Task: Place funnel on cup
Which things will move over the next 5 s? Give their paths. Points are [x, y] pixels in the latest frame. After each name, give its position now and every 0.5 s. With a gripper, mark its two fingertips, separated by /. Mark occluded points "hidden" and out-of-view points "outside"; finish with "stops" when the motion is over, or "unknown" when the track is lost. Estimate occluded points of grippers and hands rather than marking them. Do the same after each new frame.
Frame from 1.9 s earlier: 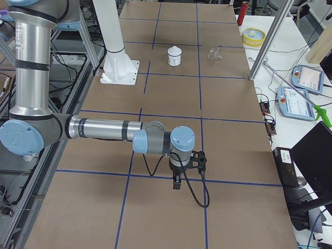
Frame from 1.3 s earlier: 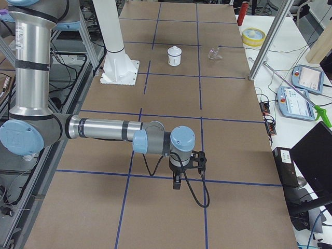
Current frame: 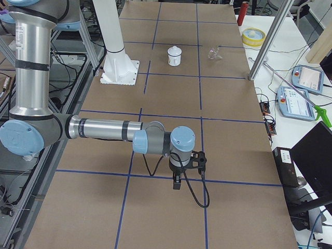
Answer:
white cup lid with knob: [174, 50] [174, 50] [174, 50] [174, 50] [174, 50] [174, 50] [174, 50] [176, 44] [178, 38] [180, 34] [179, 38]
robot's left gripper: outside/[203, 3] [190, 25]/[189, 28] [178, 40]/[178, 46] [174, 45]/[175, 51] [174, 45]/[175, 52] [174, 46]/[175, 52] [174, 48]/[175, 52] [174, 48]/[175, 52] [175, 46]/[175, 48] [180, 25]/[180, 28] [181, 23]/[180, 26]

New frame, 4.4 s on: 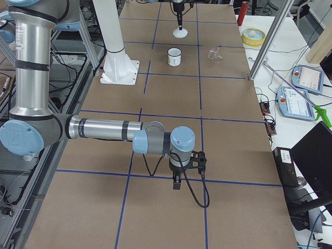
white cup lid with knob: [180, 33] [179, 37] [179, 42] [178, 47] stops
robot's left gripper: [179, 30]/[179, 32] [180, 22]/[180, 24] [183, 35]/[183, 37] [178, 45]/[177, 47] [177, 47]/[176, 49] [178, 43]/[177, 47] [186, 39]/[190, 41] [198, 49]/[206, 46] [207, 55]/[215, 49] [213, 52]/[221, 45] [216, 51]/[221, 47]

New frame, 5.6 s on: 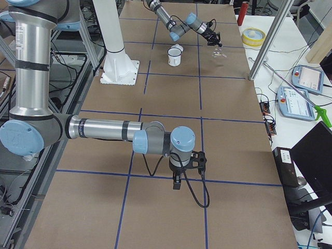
clear funnel: [219, 52] [215, 46] [198, 36] [187, 35] [181, 37] [174, 40] [173, 45] [172, 50] stops
robot's left gripper: [220, 48]/[220, 48] [217, 40]/[217, 40] [201, 29]/[201, 29] [185, 31]/[185, 31] [179, 35]/[179, 35] [177, 45]/[177, 45] [174, 52]/[174, 52] [174, 55]/[175, 56] [175, 56]/[175, 56] [176, 56]/[176, 56] [176, 48]/[178, 54]

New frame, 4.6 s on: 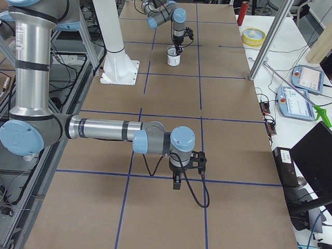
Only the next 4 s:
robot's left gripper: [176, 55]/[177, 56] [177, 46]/[178, 52] [188, 24]/[186, 30] [195, 4]/[192, 9] outside/[183, 2] outside/[177, 0] outside stops

